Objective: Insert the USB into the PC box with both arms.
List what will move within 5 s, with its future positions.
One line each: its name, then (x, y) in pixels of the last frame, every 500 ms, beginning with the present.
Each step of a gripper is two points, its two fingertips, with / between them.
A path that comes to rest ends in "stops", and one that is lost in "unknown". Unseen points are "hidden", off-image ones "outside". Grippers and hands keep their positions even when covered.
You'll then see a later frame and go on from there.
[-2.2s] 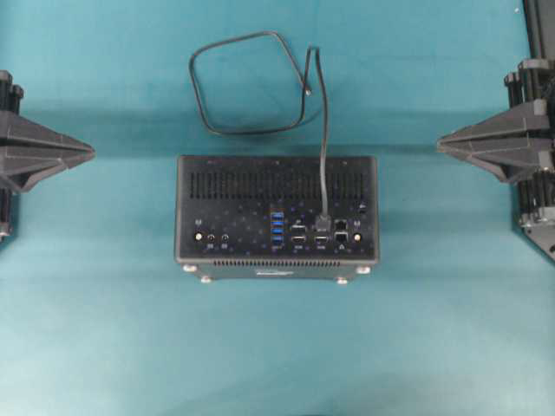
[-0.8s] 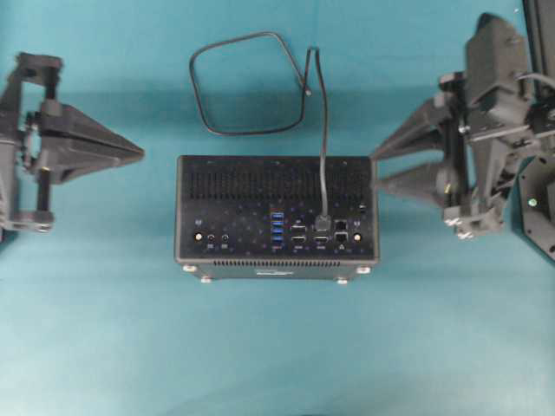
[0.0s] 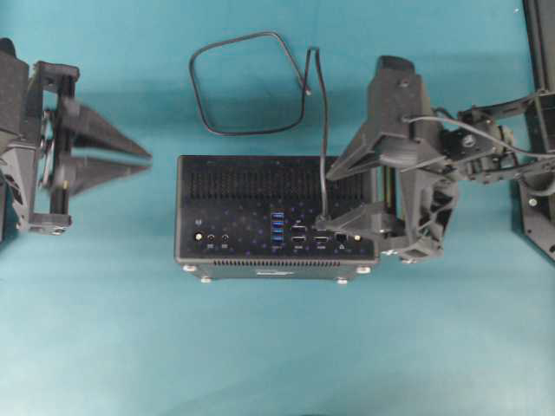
black USB cable: (265, 125) (265, 125) (265, 125) (264, 124) (260, 119) (256, 114) (254, 115) (253, 117) (252, 119) stops
left gripper: (151, 156)/(149, 166) (141, 139)/(140, 191) (134, 139)/(132, 191) (127, 140)/(126, 192) (127, 140)/(126, 192) (127, 140)/(126, 192) (126, 140)/(124, 192) (124, 140)/(122, 192) (120, 140)/(118, 192) stops
right gripper: (327, 177)/(324, 226) (320, 185)/(318, 246) (318, 199)/(316, 239) (314, 210)/(312, 231) (305, 205)/(304, 219) (297, 200)/(296, 207) (285, 201)/(284, 209) (275, 203)/(274, 211) (272, 208)/(272, 216) (270, 211)/(269, 219) (267, 210)/(267, 218)

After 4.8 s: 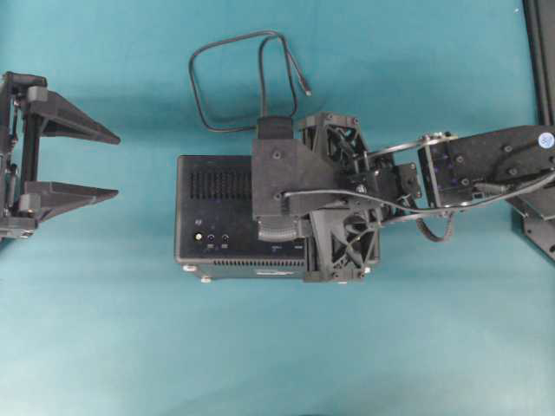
right gripper: (269, 211)/(268, 218) (267, 210)/(266, 218) (271, 209)/(269, 218) (269, 209)/(268, 219) (272, 209)/(270, 226) (271, 198)/(269, 237) (264, 178)/(263, 221) (265, 187)/(261, 207) (268, 204)/(266, 216) (270, 201)/(268, 211) (272, 205)/(270, 216)

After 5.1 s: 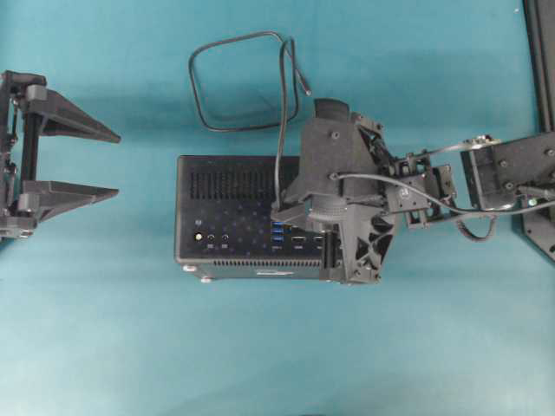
left gripper: (121, 140)/(119, 191) (121, 140)/(119, 191) (120, 140)/(118, 191) (119, 140)/(118, 191) (119, 140)/(117, 191) (121, 141)/(117, 194) (122, 146)/(116, 202) (124, 143)/(118, 201) (122, 144)/(117, 200) (119, 145)/(114, 200) (116, 146)/(111, 200)
right gripper: (272, 205)/(271, 217) (272, 205)/(270, 216) (271, 205)/(269, 215) (271, 204)/(269, 214) (271, 204)/(270, 215) (271, 205)/(269, 217) (280, 189)/(276, 231) (304, 178)/(301, 223) (334, 169)/(331, 214) (365, 159)/(363, 204) (396, 150)/(395, 195)

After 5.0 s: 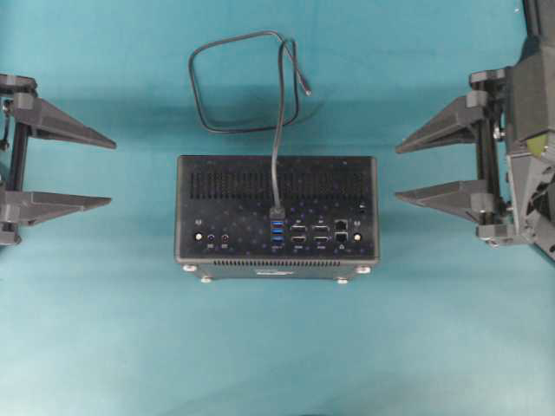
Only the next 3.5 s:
left gripper: (116, 146)/(111, 200) (117, 148)/(113, 201) (117, 148)/(113, 201) (120, 149)/(116, 202) (127, 153)/(123, 204) stops
right gripper: (396, 150)/(395, 195) (413, 146)/(413, 190) (421, 148)/(423, 193) (421, 150)/(424, 195) (415, 153)/(419, 197) (404, 157)/(407, 203) (399, 157)/(402, 203) (399, 160)/(402, 204)

